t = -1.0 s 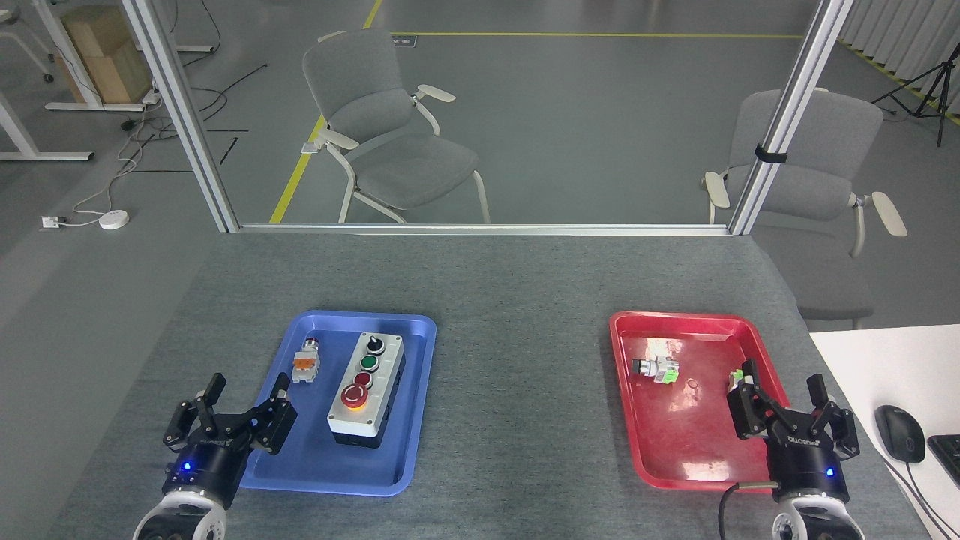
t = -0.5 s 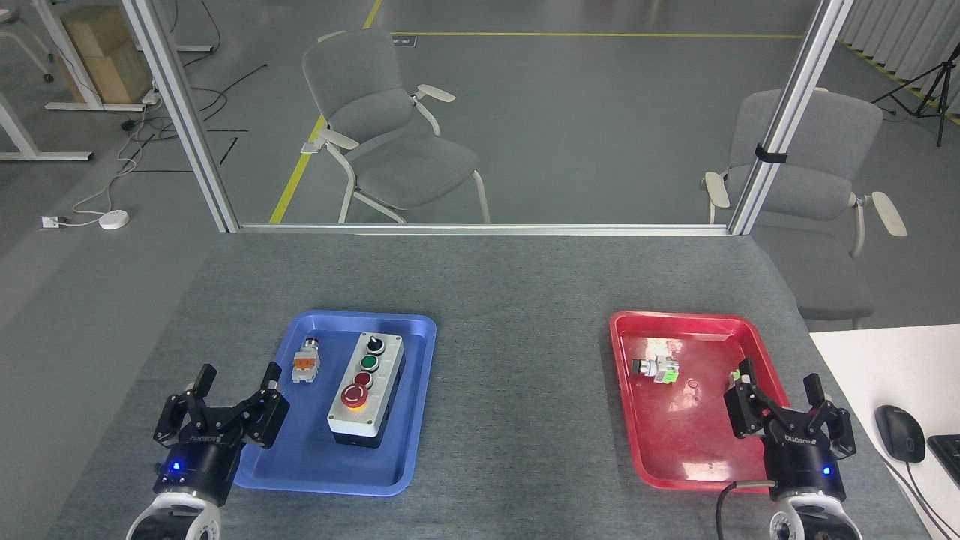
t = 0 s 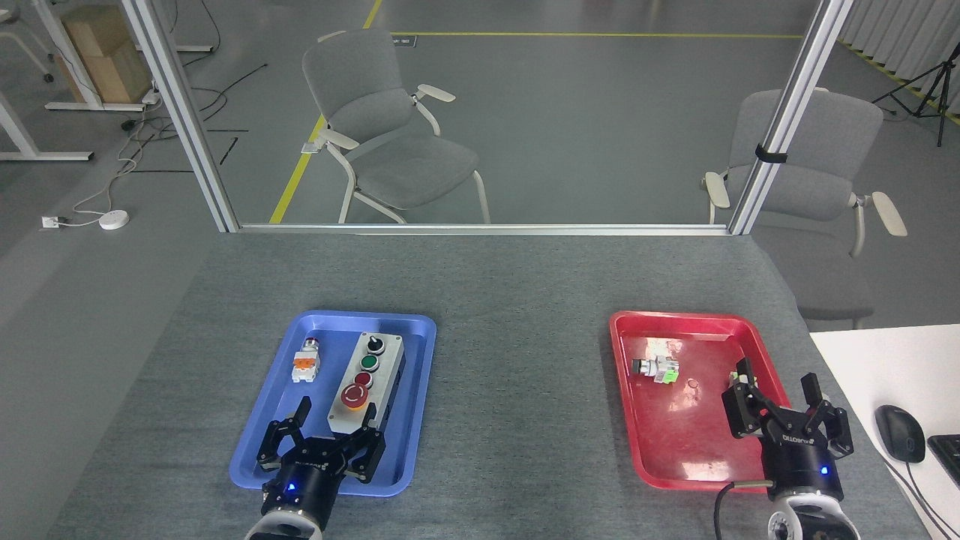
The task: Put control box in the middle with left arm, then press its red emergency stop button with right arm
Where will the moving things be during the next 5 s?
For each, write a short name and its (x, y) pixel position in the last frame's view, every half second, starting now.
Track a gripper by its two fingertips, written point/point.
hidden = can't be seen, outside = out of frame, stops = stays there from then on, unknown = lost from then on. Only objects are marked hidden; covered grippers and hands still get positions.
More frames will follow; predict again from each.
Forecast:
grey control box with buttons: (366, 388) (366, 388) (366, 388) (366, 388) (372, 385) (383, 368) (396, 336) (504, 368) (498, 399) (502, 407) (502, 413)
robot's left gripper: (305, 397)/(365, 401) (313, 404)/(371, 407) (318, 405)/(375, 407) (326, 405)/(382, 407) (342, 399)/(396, 401) (378, 380)/(378, 380) (393, 349)/(393, 349) (498, 380)/(498, 380) (494, 412)/(494, 412) (469, 408)/(522, 426) (435, 435)/(493, 456)
robot's right gripper: (805, 370)/(744, 358) (802, 370)/(742, 358) (801, 369)/(741, 356) (800, 365)/(740, 353) (802, 365)/(742, 352) (802, 365)/(742, 352) (801, 366)/(741, 353) (802, 366)/(742, 353) (803, 367)/(743, 354) (801, 362)/(752, 352) (771, 337)/(771, 337)

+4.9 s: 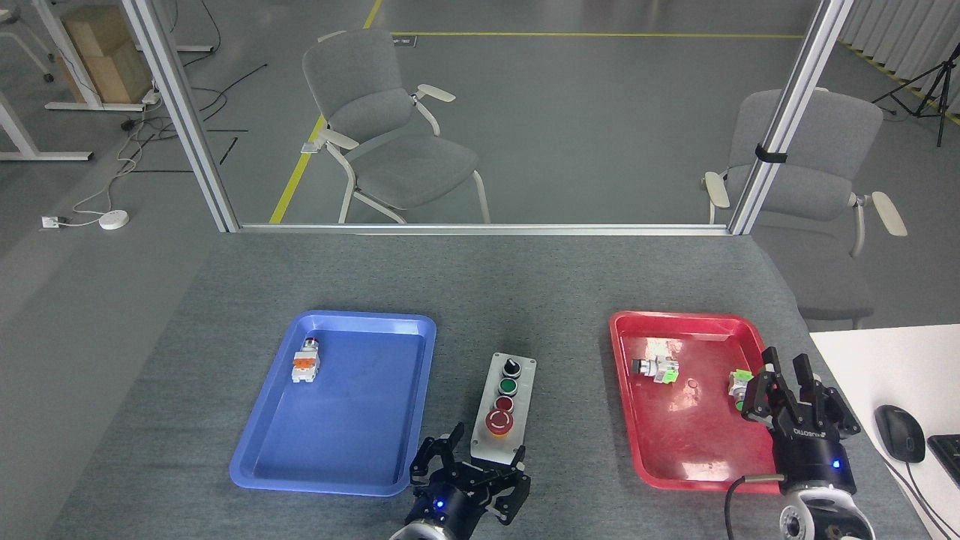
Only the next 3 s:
robot's left gripper: (459, 426)/(515, 444) (339, 392)/(400, 406) (267, 326)/(329, 325) (263, 325)/(324, 322) (262, 328)/(323, 325) (278, 377)/(337, 375) (295, 391)/(352, 391)
robot's right gripper: (783, 347)/(783, 347) (644, 303)/(644, 303) (511, 369)/(511, 369) (482, 402)/(482, 402) (480, 414)/(480, 414) (580, 317)/(532, 325) (720, 342)/(670, 333)

